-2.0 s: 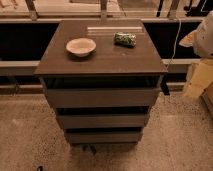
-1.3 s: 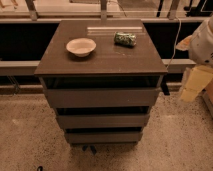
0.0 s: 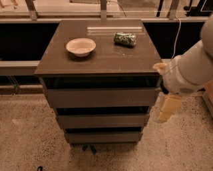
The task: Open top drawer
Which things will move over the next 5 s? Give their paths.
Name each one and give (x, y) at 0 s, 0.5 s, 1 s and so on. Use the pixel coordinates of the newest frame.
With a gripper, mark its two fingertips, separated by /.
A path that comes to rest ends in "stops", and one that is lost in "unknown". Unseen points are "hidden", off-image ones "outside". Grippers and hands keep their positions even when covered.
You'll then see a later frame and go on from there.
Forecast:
robot gripper with yellow fingers: (153, 67)/(159, 122) (134, 84)/(139, 137) (123, 92)/(125, 140) (115, 87)/(117, 131) (106, 85)/(108, 125) (103, 86)/(105, 119) (101, 84)/(104, 111) (102, 82)/(105, 109) (103, 84)/(106, 109) (103, 86)/(105, 109) (102, 92)/(105, 112)

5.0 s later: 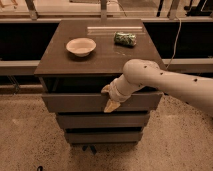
gray drawer: (102, 97) (102, 97) (102, 97) (102, 97) (102, 97) (102, 97) (102, 97) (102, 98) (102, 101) (102, 106) (102, 108)
robot gripper with yellow fingers: (102, 92)/(105, 112) (102, 95)/(109, 120) (104, 95)/(115, 134) (102, 89)/(114, 133) (100, 88)/(111, 128) (100, 89)/(109, 125) (101, 91)/(108, 120) (101, 94)/(106, 115) (101, 100)/(105, 117) (100, 112)/(105, 128) (100, 121)/(108, 140)

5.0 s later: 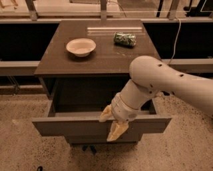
robot gripper with yellow fingers: (100, 121)/(108, 140) (99, 109)/(114, 148) (97, 101)/(110, 142) (97, 99)/(102, 127) (98, 101)/(98, 106) (96, 103)/(97, 107) (95, 105)/(95, 108) (93, 105)/(93, 108) (91, 105)/(92, 108) (89, 111)/(90, 114) (88, 116)/(90, 119)

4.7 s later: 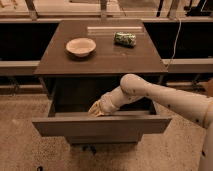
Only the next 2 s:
gray drawer: (102, 108) (102, 110) (102, 112) (102, 115) (102, 116)
robot gripper with yellow fingers: (88, 114)/(90, 117) (87, 117)/(89, 121) (87, 121)/(89, 125) (87, 124)/(90, 128) (87, 125)/(90, 129)

